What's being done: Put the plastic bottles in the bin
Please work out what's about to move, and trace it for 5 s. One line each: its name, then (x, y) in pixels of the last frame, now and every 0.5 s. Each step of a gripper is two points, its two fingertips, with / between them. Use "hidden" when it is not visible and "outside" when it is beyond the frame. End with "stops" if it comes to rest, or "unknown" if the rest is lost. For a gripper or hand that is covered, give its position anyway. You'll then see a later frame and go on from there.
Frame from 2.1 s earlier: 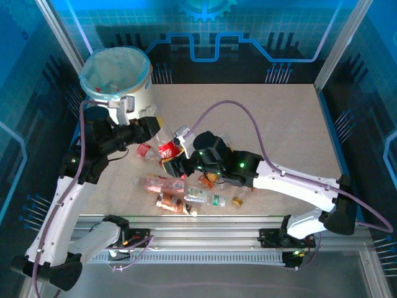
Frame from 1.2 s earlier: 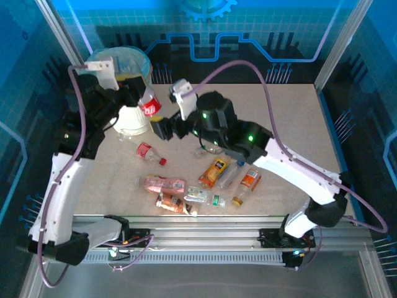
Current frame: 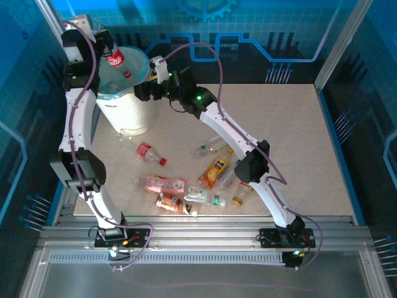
robot's left gripper: (91, 33)/(103, 31) (93, 38)/(110, 34) (95, 40)/(112, 36) (95, 40)/(114, 36) (112, 98)/(131, 99) (137, 143)/(152, 145) (140, 161)/(157, 159) (114, 154)/(130, 145) (102, 145)/(120, 135) (101, 146)/(119, 136) (92, 135)/(111, 126)
robot's right gripper: (133, 85)/(149, 79) (133, 83)/(148, 77) (132, 82)/(148, 76) (134, 88)/(151, 81) (148, 134)/(165, 123) (182, 178)/(195, 165) (182, 195)/(193, 176) (150, 167)/(161, 151) (139, 159)/(152, 146) (144, 160)/(153, 151) (142, 155)/(149, 146)

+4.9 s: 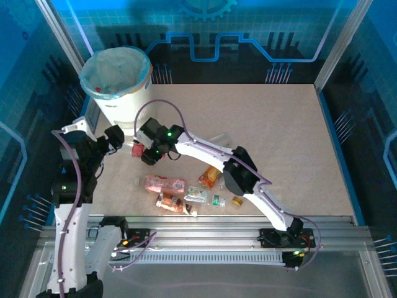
clear bottle with red label: (135, 149) (136, 156) (181, 143) (199, 137) (200, 135) (197, 129) (152, 75) (110, 46) (112, 55) (122, 68) (128, 77)
robot's left gripper: (94, 138)/(114, 128) (89, 126)/(109, 119) (113, 122)/(125, 119) (172, 130)/(182, 136) (192, 124)/(203, 130) (188, 119)/(198, 124) (140, 73)/(152, 71) (87, 28)/(100, 23) (100, 49)/(111, 45) (114, 63)/(125, 58) (116, 64)/(132, 58)
robot's right gripper: (145, 158)/(152, 149) (155, 167)/(162, 156) (199, 163)/(208, 153) (217, 157)/(226, 148) (216, 161)/(225, 153) (210, 162)/(224, 150) (192, 132)/(213, 119) (151, 108)/(167, 95) (146, 115)/(160, 106) (150, 116)/(163, 107) (152, 118)/(165, 110)

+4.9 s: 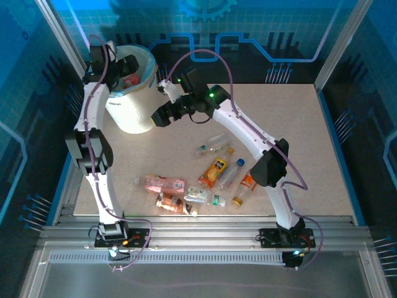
clear bottle with red label: (128, 77) (130, 78) (131, 79) (133, 79) (134, 80) hidden (120, 86) stops
pink plastic bottle: (163, 184) (163, 184) (163, 184) (163, 184) (163, 184) (163, 184) (163, 184) (163, 184) (163, 184) (163, 184) (162, 171)
robot's left gripper: (117, 66)/(133, 60) (109, 57)/(123, 51) (114, 60)/(124, 57) (112, 53)/(123, 49) (125, 57)/(136, 53) (126, 75)/(138, 70) (103, 63)/(123, 56) (90, 112)/(112, 104) (112, 157)/(130, 148) (94, 155)/(117, 146) (92, 155)/(115, 146)
robot's right gripper: (152, 118)/(165, 110) (153, 119)/(166, 111) (154, 119)/(167, 112) (155, 120)/(168, 113) (156, 122)/(169, 115) (156, 123)/(169, 116) (156, 128)/(169, 121) (156, 174)/(167, 157) (155, 189)/(164, 170) (149, 191)/(156, 171) (150, 188)/(154, 175)

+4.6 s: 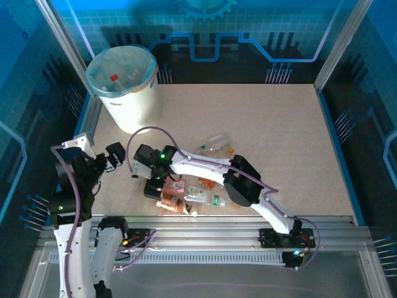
clear bottle with red label: (120, 86) (120, 86) (120, 86) (120, 86) (120, 86) (120, 86) (120, 86) (120, 86) (122, 85) (127, 81) (132, 78)
pink plastic bottle: (163, 184) (162, 168) (161, 151) (170, 147) (174, 147) (176, 142) (173, 126) (137, 79) (116, 55) (118, 66) (120, 77)
robot's left gripper: (93, 155)/(115, 146) (92, 155)/(115, 146) (93, 139)/(116, 132) (132, 111)/(144, 111) (150, 112)/(156, 114) (154, 106)/(158, 106) (152, 98)/(154, 98) (127, 66)/(132, 65) (79, 34)/(85, 32) (108, 51)/(114, 52) (114, 52)/(120, 53)
robot's right gripper: (149, 193)/(156, 173) (151, 185)/(155, 173) (147, 153)/(153, 141) (157, 140)/(165, 129) (158, 144)/(165, 133) (160, 137)/(167, 127) (157, 120)/(165, 111) (148, 103)/(164, 90) (154, 101)/(169, 89) (156, 105)/(171, 94) (157, 108)/(172, 98)

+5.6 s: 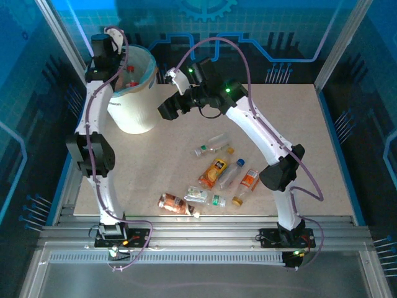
brown and white bottle: (178, 206) (178, 206) (178, 206) (178, 206) (178, 206) (178, 206) hidden (178, 205) (175, 199) (180, 181) (191, 165)
robot's left gripper: (111, 47)/(117, 49) (113, 47)/(129, 52) (122, 47)/(137, 49) (128, 62)/(139, 62) (124, 73)/(139, 75) (136, 150)/(151, 151) (130, 165)/(147, 163) (117, 166)/(135, 163) (112, 161)/(132, 158) (129, 139)/(147, 149) (166, 141)/(166, 167)
robot's right gripper: (158, 109)/(173, 99) (160, 111)/(174, 101) (161, 115)/(175, 106) (161, 115)/(176, 107) (165, 136)/(179, 124) (180, 217)/(188, 196) (172, 217)/(181, 197) (165, 212)/(173, 196) (165, 207)/(171, 196) (167, 170)/(176, 159) (189, 168)/(193, 156)

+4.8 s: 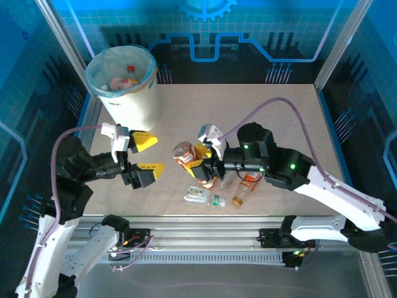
brown and white bottle: (192, 163) (189, 168) (187, 166) (176, 130) (123, 58) (114, 57) hidden hidden hidden hidden (118, 70)
robot's left gripper: (155, 138)/(163, 162) (179, 151)/(175, 177) (185, 156)/(183, 170) (168, 121)/(174, 131) (105, 45)/(117, 44) (103, 47)/(114, 47) (112, 45)/(135, 50) (124, 49)/(148, 55) (158, 127)/(175, 137) (154, 153)/(170, 161) (153, 154)/(169, 161)
robot's right gripper: (186, 163)/(192, 151) (188, 172)/(190, 159) (185, 174)/(186, 159) (187, 159)/(202, 135) (174, 123)/(194, 106) (158, 114)/(175, 100) (159, 114)/(176, 101) (173, 126)/(190, 114) (198, 189)/(210, 172) (204, 207)/(217, 189) (200, 210)/(211, 194)

